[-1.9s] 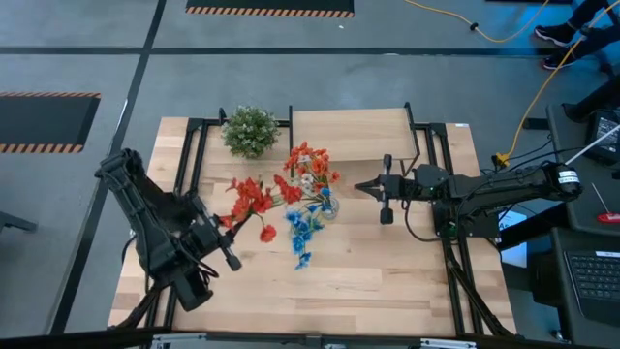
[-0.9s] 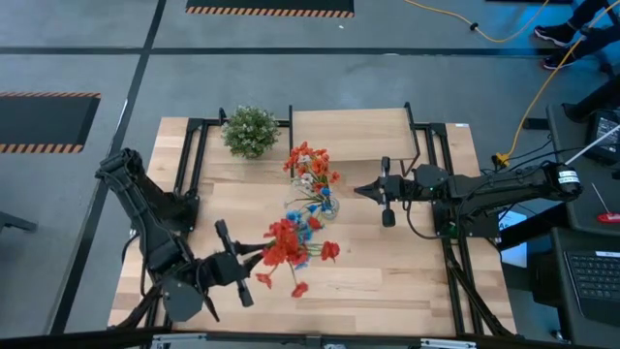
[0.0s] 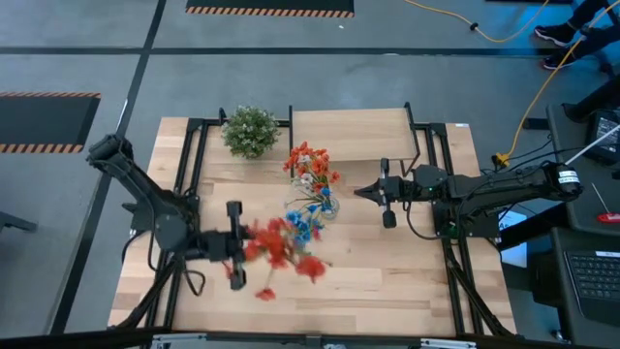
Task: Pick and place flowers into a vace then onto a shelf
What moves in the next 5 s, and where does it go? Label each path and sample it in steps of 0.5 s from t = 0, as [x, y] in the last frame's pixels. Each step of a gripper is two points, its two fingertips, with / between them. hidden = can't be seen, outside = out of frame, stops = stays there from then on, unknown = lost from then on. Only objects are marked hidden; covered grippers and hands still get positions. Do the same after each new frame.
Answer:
red flower bunch: [280, 252] [277, 240] [274, 228] [276, 217] [291, 215] [299, 214] [303, 215] [306, 214] [306, 211] [307, 209] [300, 207]
robot's left gripper: [276, 238]/[277, 240] [258, 218]/[258, 219] [274, 213]/[274, 215] [288, 218]/[288, 219] [298, 221]/[298, 222] [300, 220]/[300, 222] [302, 221]/[302, 222] [305, 220]/[305, 222] [304, 220]/[305, 221] [303, 212]/[304, 217] [300, 214]/[302, 223]

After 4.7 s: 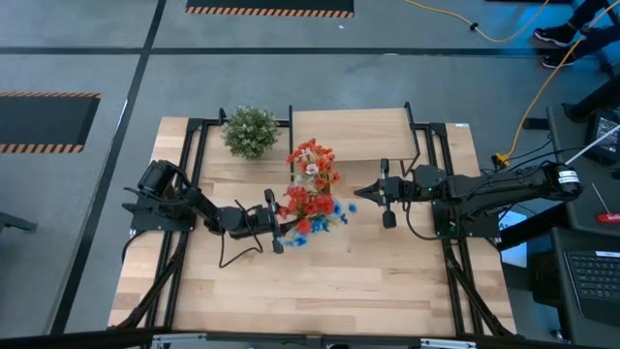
red flower bunch: [307, 207] [296, 206] [285, 205] stops
robot's left gripper: [303, 211]/[304, 219] [297, 210]/[300, 219] [290, 206]/[295, 215] [291, 202]/[296, 213] [289, 199]/[297, 213] [285, 204]/[293, 221] [276, 204]/[286, 221] [256, 204]/[268, 219] [257, 214]/[257, 214] stops
robot's right gripper: [355, 193]/[355, 193] [355, 194]/[355, 193] [355, 194]/[355, 193] [355, 194]/[355, 193] [355, 194]/[355, 193] [355, 194]/[355, 193] [355, 194]/[355, 193] [355, 192]/[355, 192] [355, 192]/[355, 192] [355, 200]/[355, 191] [355, 199]/[356, 177]

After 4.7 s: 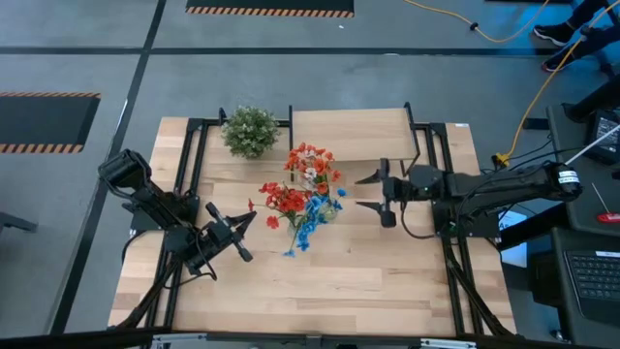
robot's left gripper: [256, 213]/[256, 213] [256, 212]/[256, 213] [260, 210]/[260, 210] [284, 233]/[284, 233] [273, 224]/[273, 224] stops
robot's right gripper: [356, 203]/[355, 185] [357, 207]/[357, 185] [358, 211]/[358, 189] [358, 212]/[357, 190] [352, 220]/[350, 199] [342, 219]/[342, 200] [332, 220]/[332, 200] [328, 219]/[329, 201] stops

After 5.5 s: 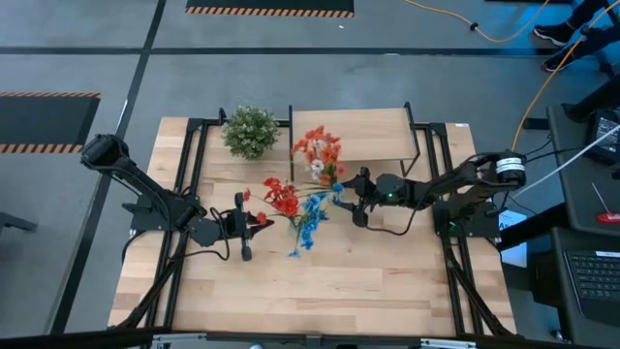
red flower bunch: [280, 204] [282, 201] [284, 200] [287, 199] [289, 198] stops
glass vase with orange and white flowers: [323, 166] [331, 157] [338, 150] [344, 147] [347, 149] [348, 152] [352, 152] [353, 153] [353, 155] [363, 145] [371, 130]
robot's right gripper: [334, 204]/[337, 188] [341, 193]/[345, 177] [343, 188]/[348, 172] [347, 185]/[351, 169] [355, 186]/[360, 170] [358, 186]/[364, 171] [360, 188]/[367, 173] [363, 193]/[369, 178] [366, 189]/[373, 175] [364, 184]/[370, 169] [366, 175]/[373, 159]

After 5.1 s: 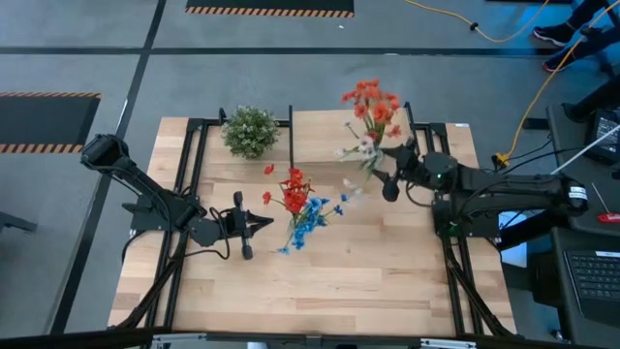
glass vase with orange and white flowers: [373, 127] [382, 107] [381, 94] [380, 90] [382, 91] stops
robot's right gripper: [367, 169]/[375, 153] [374, 141]/[385, 127] [374, 130]/[385, 118] [377, 125]/[388, 115] [380, 126]/[392, 115] [381, 126]/[392, 116] [381, 127]/[393, 117] [382, 128]/[395, 118] [381, 129]/[396, 117] [384, 127]/[400, 114] [384, 144]/[397, 129]

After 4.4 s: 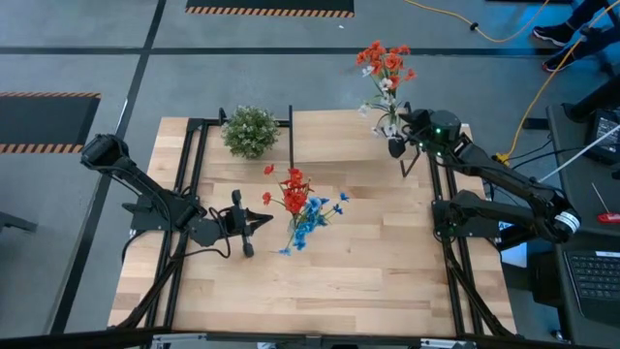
robot's left gripper: [273, 217]/[273, 217] [273, 217]/[273, 217] [273, 221]/[273, 221] [273, 224]/[273, 224] [273, 224]/[273, 224] [272, 217]/[274, 229] [273, 220]/[274, 240] [280, 220]/[282, 239] [290, 220]/[293, 238] [294, 217]/[297, 234] [297, 215]/[300, 232]
robot's right gripper: [382, 128]/[398, 116] [386, 140]/[399, 126] [381, 154]/[391, 138] [376, 174]/[383, 157] [371, 186]/[373, 173] [368, 192]/[368, 191] [363, 200]/[363, 200] [361, 202]/[361, 202] stops

